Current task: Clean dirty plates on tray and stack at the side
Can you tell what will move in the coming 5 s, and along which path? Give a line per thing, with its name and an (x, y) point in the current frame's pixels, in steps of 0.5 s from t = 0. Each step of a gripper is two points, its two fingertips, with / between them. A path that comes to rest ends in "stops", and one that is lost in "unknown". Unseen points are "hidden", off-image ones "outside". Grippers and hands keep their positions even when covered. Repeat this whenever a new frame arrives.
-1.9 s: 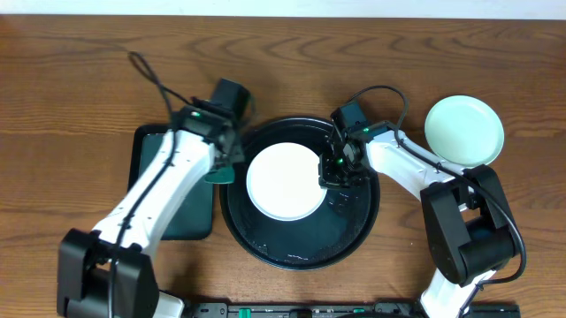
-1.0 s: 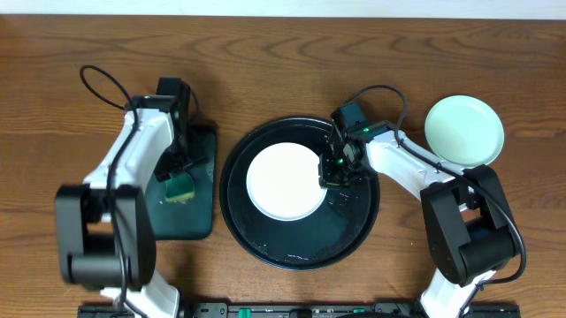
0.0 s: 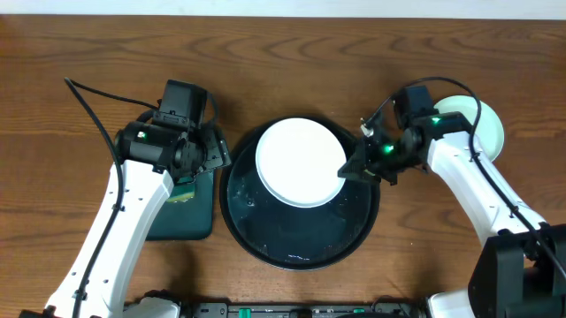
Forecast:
white plate: (301, 163) (305, 165) (325, 188) (309, 222) (297, 188) (328, 157) (338, 149) (336, 147) (339, 145) (336, 145) (322, 148)
robot's right gripper: (338, 174)/(338, 174) (343, 161)/(343, 161) (373, 188)/(373, 188) (353, 224)/(353, 224) (327, 170)/(327, 170) (370, 149)/(370, 149) (381, 130)/(381, 130) (354, 128)/(354, 128) (355, 126)/(355, 126) (352, 126)/(352, 126) (359, 138)/(359, 138)

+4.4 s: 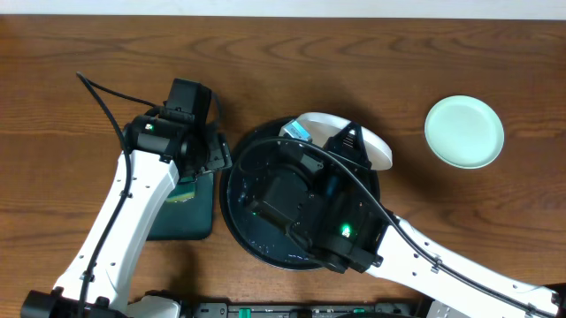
white plate: (341, 144) (308, 155) (416, 103) (461, 116) (472, 127) (466, 130) stops
robot's left gripper: (185, 167)/(221, 157) (184, 169)/(220, 160) (184, 170)/(220, 160) (184, 170)/(220, 160) (184, 170)/(220, 160) (184, 171)/(220, 161) (177, 163)/(215, 154) (74, 205)/(124, 187) (42, 240)/(93, 219) (50, 259)/(101, 237) (52, 265)/(103, 244)
robot's right gripper: (355, 126)/(355, 126) (347, 138)/(347, 138) (456, 125)/(456, 125) (502, 160)/(502, 160) (495, 157)/(495, 157) (484, 139)/(499, 165) (474, 101)/(510, 126) (464, 94)/(507, 113) (455, 115)/(496, 135) stops

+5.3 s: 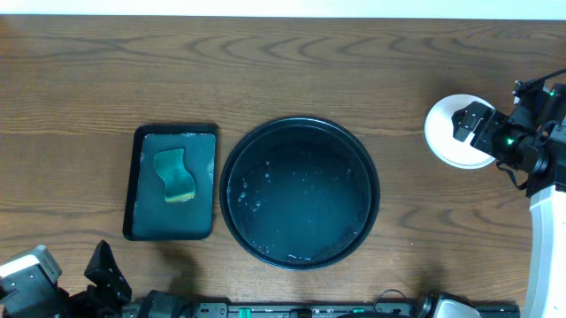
robot's left gripper: (52, 265)/(103, 244) (52, 265)/(103, 244) (52, 265)/(103, 244) (52, 265)/(104, 244) (52, 265)/(104, 244) (52, 266)/(104, 244) (52, 266)/(104, 244) (52, 266)/(104, 244) (52, 266)/(104, 244) (52, 266)/(104, 244) (57, 229)/(101, 204)
robot's right gripper: (455, 116)/(496, 136) (442, 114)/(479, 133) (444, 120)/(482, 140) (444, 93)/(502, 90) (424, 159)/(482, 153) (414, 172)/(468, 165) (407, 177)/(456, 173) (404, 181)/(452, 178) stops

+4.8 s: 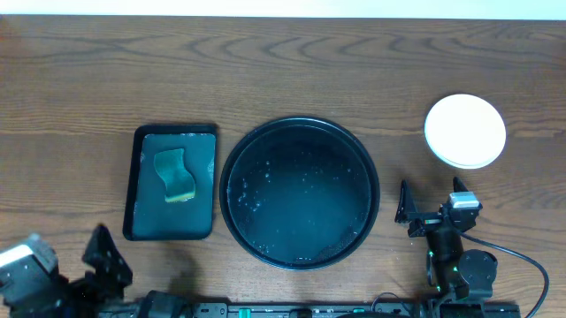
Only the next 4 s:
robot's left gripper: (52, 250)/(101, 228) (92, 198)/(129, 181) (130, 175)/(162, 166) (140, 182)/(171, 171) (145, 186)/(177, 176) stops

